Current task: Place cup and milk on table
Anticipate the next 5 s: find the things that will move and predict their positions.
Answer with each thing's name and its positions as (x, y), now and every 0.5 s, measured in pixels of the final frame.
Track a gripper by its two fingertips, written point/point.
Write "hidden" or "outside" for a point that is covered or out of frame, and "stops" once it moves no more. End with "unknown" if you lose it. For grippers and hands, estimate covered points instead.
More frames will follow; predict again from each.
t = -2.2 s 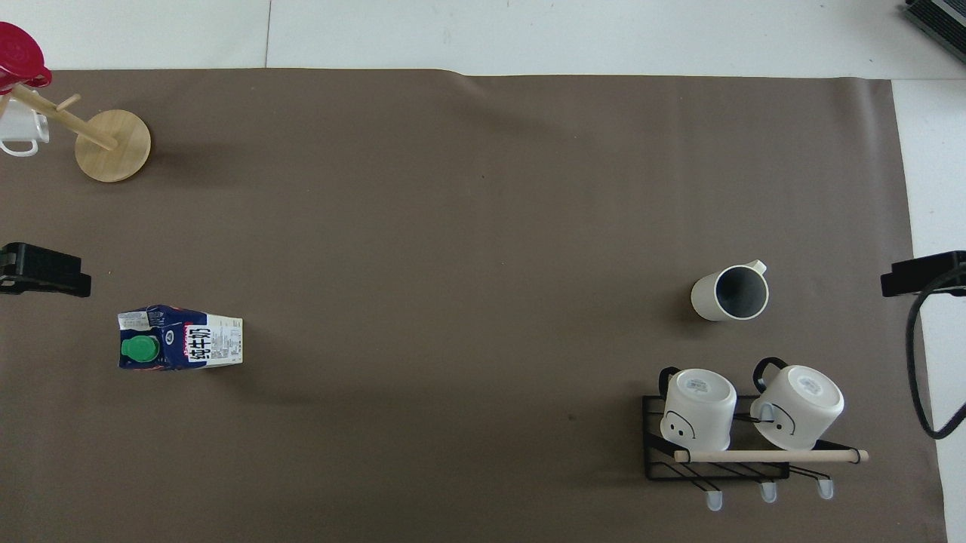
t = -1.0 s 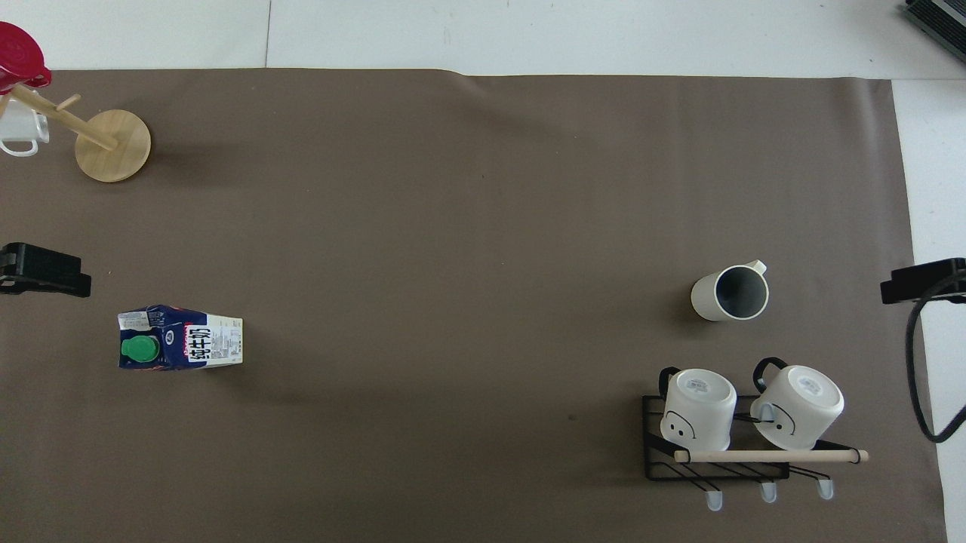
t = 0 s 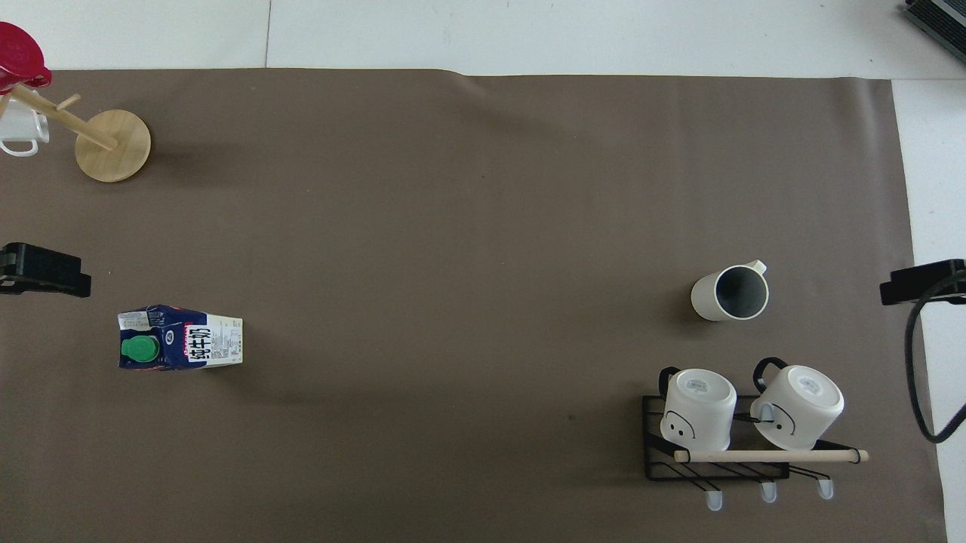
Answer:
robot's left gripper: (78, 285)/outside (78, 285)/outside (78, 285)/outside (78, 285)/outside (78, 285)/outside (78, 285)/outside (79, 287)/outside (80, 287)/outside (86, 289)/outside (104, 313)/(17, 321) (122, 321)/(41, 324)
robot's right gripper: outside/(890, 293) outside/(901, 295) outside/(894, 298) (875, 283)/(799, 289) (805, 279)/(740, 286) (761, 283)/(702, 292) (740, 294)/(685, 302) (730, 297)/(686, 304) (708, 290)/(705, 290) (704, 264)/(702, 264) (632, 268)/(629, 268)

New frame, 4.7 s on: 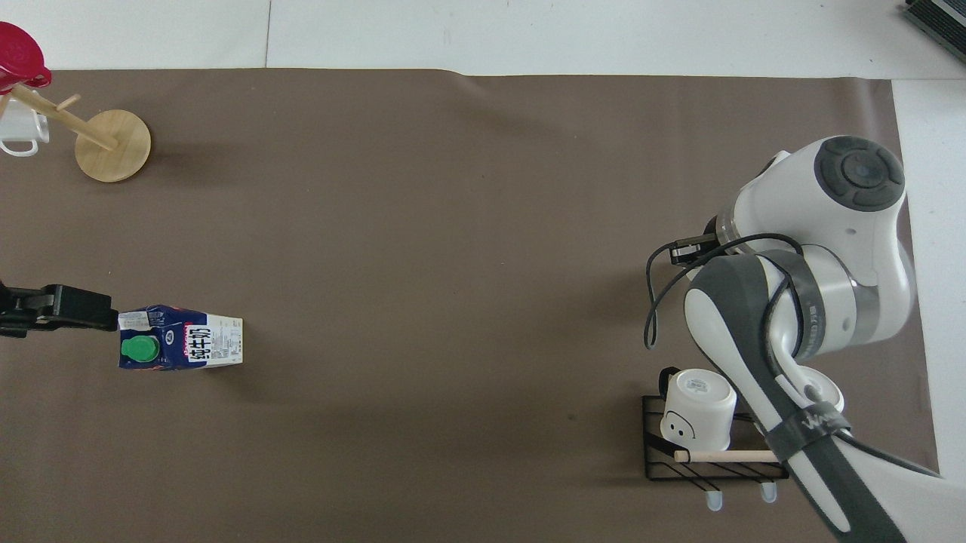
blue milk carton with green cap: (181, 338) (181, 338) (181, 338) (181, 338) (181, 338) (181, 338) (182, 337) (175, 332) (179, 324) (282, 327) (349, 330)
robot's left gripper: (108, 322)/(23, 329) (133, 317)/(55, 319) (168, 323)/(98, 323) (188, 334)/(123, 332) (189, 334)/(124, 332) (184, 333)/(136, 332) (175, 331)/(142, 330) (167, 319)/(133, 319) (221, 316)/(186, 319) (302, 319)/(268, 323) (387, 321)/(356, 326)
robot's right gripper: (688, 259)/(685, 260) (594, 281)/(592, 281) (519, 309)/(516, 310) (485, 328)/(482, 328) (485, 335)/(483, 336) (479, 338)/(477, 339) (479, 338)/(477, 339) (501, 330)/(457, 338) (528, 305)/(467, 313) (611, 300)/(543, 300) (722, 321)/(651, 317)

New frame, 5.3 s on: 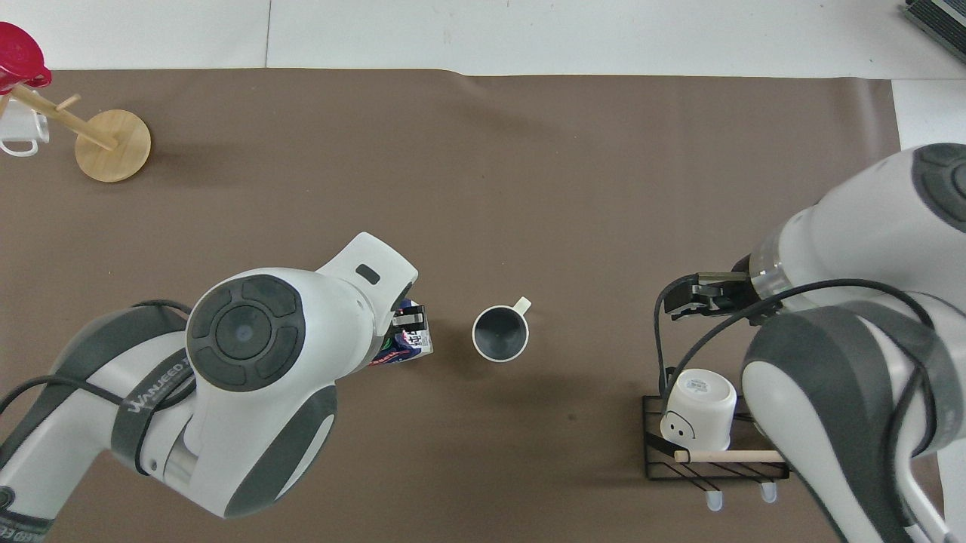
blue milk carton with green cap: (391, 332) (415, 333) stops
robot's left gripper: (409, 320)/(379, 324) (416, 326)/(388, 330) (421, 327)/(382, 331) (424, 308)/(357, 318) (358, 275)/(282, 287) (200, 253)/(112, 258) (135, 279)/(43, 282) (102, 279)/(8, 282) stops
robot's right gripper: (794, 307)/(724, 303) (867, 304)/(798, 296) (922, 264)/(848, 256) outside/(898, 249) outside/(935, 276) outside/(917, 284) outside/(913, 285) outside/(908, 275) stops

